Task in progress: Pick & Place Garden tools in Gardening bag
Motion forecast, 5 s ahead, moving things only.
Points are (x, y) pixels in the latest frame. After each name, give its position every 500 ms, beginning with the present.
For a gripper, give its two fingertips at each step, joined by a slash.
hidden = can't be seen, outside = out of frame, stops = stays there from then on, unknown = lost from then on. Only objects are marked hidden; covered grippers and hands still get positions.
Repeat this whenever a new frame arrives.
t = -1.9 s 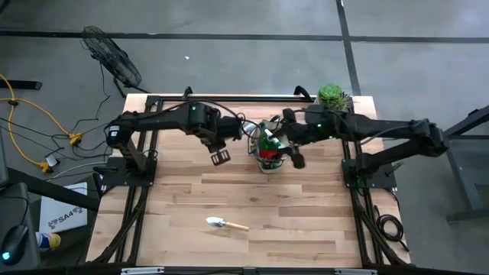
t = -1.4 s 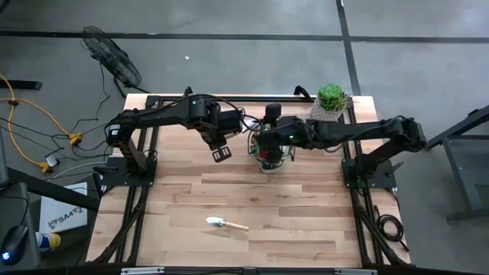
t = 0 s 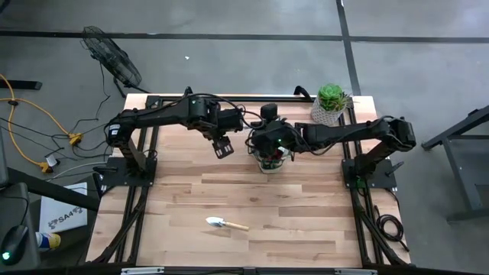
narrow trowel with wooden handle: (248, 127) (255, 115) (267, 97) (270, 90) (272, 85) (274, 77) (277, 67) stops
robot's left gripper: (218, 131)/(223, 141) (218, 109)/(226, 123) (228, 76)/(230, 93) (236, 66)/(236, 78) (246, 67)/(246, 80) (253, 60)/(256, 68) (262, 52)/(264, 61) (265, 44)/(269, 53) (265, 41)/(269, 50) stops
robot's right gripper: (251, 123)/(251, 123) (259, 112)/(259, 112) (275, 101)/(275, 101) (281, 100)/(281, 100) (281, 98)/(281, 98) (280, 88)/(280, 88) (284, 77)/(284, 76) stops

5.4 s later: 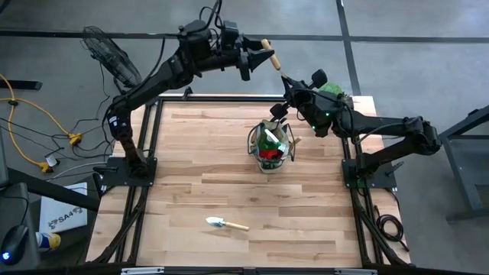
narrow trowel with wooden handle: (277, 65) (277, 65) (277, 66) (271, 71) (261, 73) (252, 91) (243, 109) (240, 120) (249, 120) (252, 123) (254, 126)
robot's left gripper: (270, 43)/(274, 51) (270, 42)/(273, 47) (271, 44)/(272, 46) (270, 46)/(272, 48) (263, 55)/(264, 58) (248, 73)/(247, 76) (245, 99)/(243, 102) (243, 111)/(241, 113) (256, 112)/(254, 115) (258, 116)/(256, 118) (258, 116)/(257, 118)
robot's right gripper: (282, 76)/(282, 76) (283, 76)/(283, 76) (282, 78)/(282, 78) (273, 89)/(276, 85) (270, 105)/(278, 95) (279, 106)/(288, 97) (283, 102)/(292, 95) (284, 103)/(293, 96) (284, 104)/(293, 96) (284, 104)/(293, 96) (282, 108)/(290, 100)

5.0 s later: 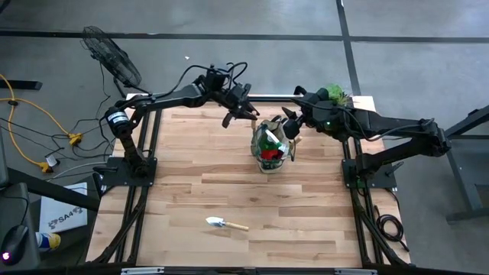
robot's left gripper: (258, 116)/(257, 118) (257, 117)/(256, 120) (259, 118)/(258, 121) (259, 118)/(258, 121) (260, 122)/(258, 125) (259, 119)/(258, 122) (257, 119)/(256, 121) (259, 116)/(256, 123) (258, 105)/(255, 112) (239, 108)/(239, 108) (243, 126)/(243, 126)

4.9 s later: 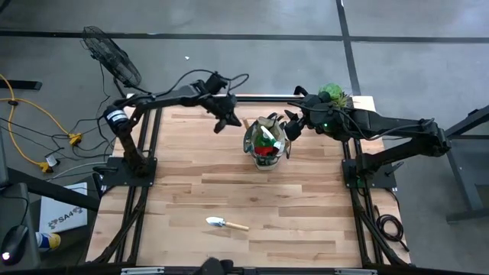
robot's left gripper: (240, 126)/(240, 126) (249, 127)/(249, 127) (245, 121)/(245, 121) (247, 117)/(247, 117) (250, 122)/(250, 122) (249, 122)/(249, 122) (242, 122)/(242, 123) (231, 142)/(231, 142) (229, 170)/(229, 170) (226, 185)/(226, 192) (227, 211)/(226, 223)
robot's right gripper: (285, 111)/(293, 103) (284, 111)/(293, 104) (284, 111)/(293, 104) (284, 111)/(293, 104) (284, 112)/(292, 105) (282, 116)/(289, 108) (282, 116)/(289, 109) (277, 130)/(282, 121) (278, 151)/(279, 141) (280, 163)/(280, 152) (284, 172)/(283, 161)

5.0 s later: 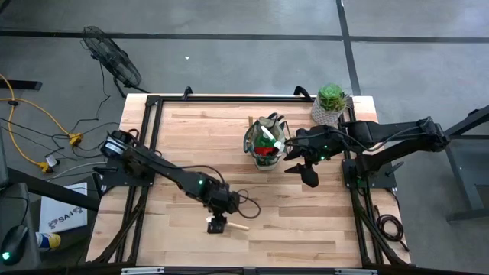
wide trowel with wooden handle: (227, 224) (227, 224) (227, 224) hidden hidden hidden hidden (249, 156) (252, 150) (255, 144) (256, 143)
robot's left gripper: (227, 211)/(226, 223) (228, 217)/(226, 229) (230, 217)/(227, 229) (230, 217)/(228, 227) (230, 219)/(230, 222) (234, 210)/(234, 213) (246, 184)/(246, 187) (250, 151)/(251, 155) (257, 144)/(257, 148) stops
robot's right gripper: (284, 172)/(283, 161) (283, 169)/(283, 158) (285, 169)/(285, 159) (285, 170)/(285, 159) (285, 170)/(285, 159) (286, 171)/(285, 160) (276, 167)/(274, 156) (269, 165)/(268, 153) (252, 151)/(252, 139) (247, 149)/(248, 137) (253, 144)/(254, 131)

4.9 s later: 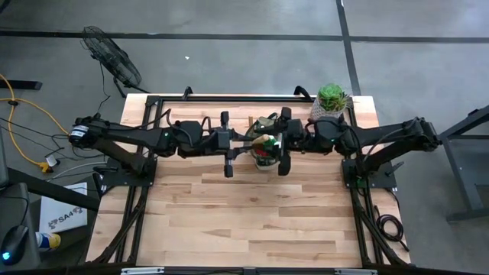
wide trowel with wooden handle: (256, 143) (257, 142) (258, 140) (259, 138) (261, 138) (262, 139) (255, 140) (250, 141) (251, 142) (251, 142) (246, 141)
robot's left gripper: (257, 141)/(257, 145) (258, 141)/(258, 145) (258, 141)/(258, 145) (257, 138)/(258, 145) (253, 130)/(256, 145) (250, 125)/(253, 140) (251, 128)/(253, 143) (253, 131)/(255, 146) (255, 136)/(256, 145) (255, 139)/(256, 143) (250, 134)/(251, 139)
robot's right gripper: (253, 143)/(254, 131) (252, 144)/(253, 131) (252, 144)/(252, 135) (252, 142)/(252, 138) (255, 142)/(256, 138) (256, 143)/(257, 140) (248, 146)/(248, 143) (242, 149)/(242, 145) (243, 149)/(243, 146) (243, 150)/(243, 147) (256, 155)/(258, 144)

